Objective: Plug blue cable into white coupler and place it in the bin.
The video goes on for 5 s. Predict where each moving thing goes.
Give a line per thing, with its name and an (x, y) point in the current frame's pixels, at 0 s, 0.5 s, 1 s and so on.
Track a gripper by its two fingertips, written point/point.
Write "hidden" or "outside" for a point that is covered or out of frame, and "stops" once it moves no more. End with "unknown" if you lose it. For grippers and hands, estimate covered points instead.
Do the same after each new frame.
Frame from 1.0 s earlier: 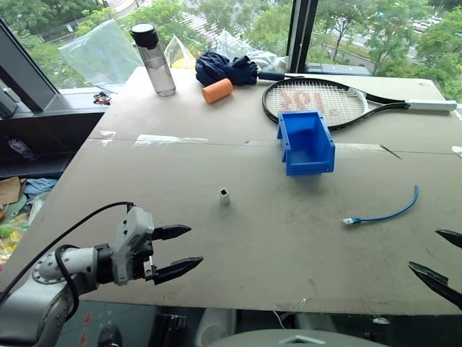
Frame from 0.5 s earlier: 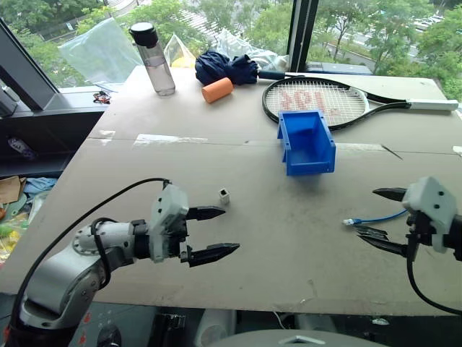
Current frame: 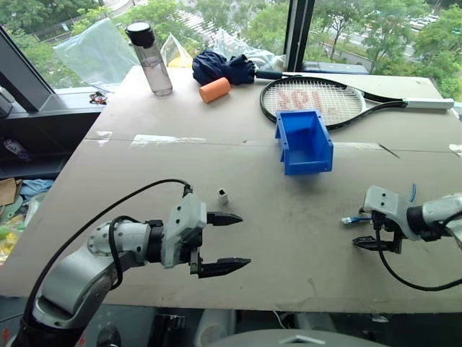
blue cable: (388, 215) (375, 213) (326, 205) (326, 205) (326, 200) (331, 187) (342, 172) (344, 169) (352, 168) (343, 167) (290, 157)
white coupler: (224, 196) (215, 196) hidden hidden hidden hidden hidden hidden (221, 197) (227, 199) (248, 213)
left gripper: (243, 220)/(251, 260) (247, 219)/(257, 261) (258, 197)/(272, 230) (277, 191)/(287, 219) (289, 198)/(292, 210) (294, 197)/(296, 201) (298, 191)/(300, 194) (284, 187)/(289, 192) (224, 174)/(241, 190) (228, 192)/(240, 205) (253, 210)/(258, 220)
right gripper: (359, 210)/(352, 241) (339, 215)/(336, 220) (292, 206)/(290, 214) (352, 222)/(332, 249) (352, 218)/(326, 239) (326, 205)/(306, 217) (310, 189)/(302, 195) (303, 185)/(300, 188) (309, 181)/(306, 184) (302, 186)/(299, 189) (268, 197)/(265, 203)

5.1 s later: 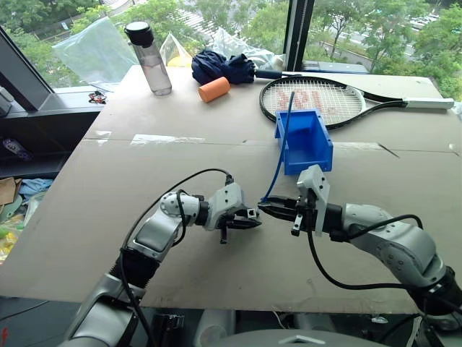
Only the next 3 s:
blue cable: (280, 155) (267, 159) (254, 162) (240, 165) (241, 167) (298, 147) (322, 103)
white coupler: (252, 215) (251, 216) (250, 216) (250, 217) (252, 219) (274, 190) (300, 148)
left gripper: (258, 213)/(262, 223) (256, 214)/(261, 224) (255, 215)/(260, 225) (255, 215)/(259, 226) (257, 217)/(261, 226) (241, 190)/(255, 217) (238, 164)/(259, 189)
right gripper: (261, 200)/(258, 205) (253, 203)/(251, 209) (250, 205)/(249, 212) (248, 207)/(248, 214) (250, 209)/(250, 215) (279, 179)/(276, 184) (305, 123)/(303, 127)

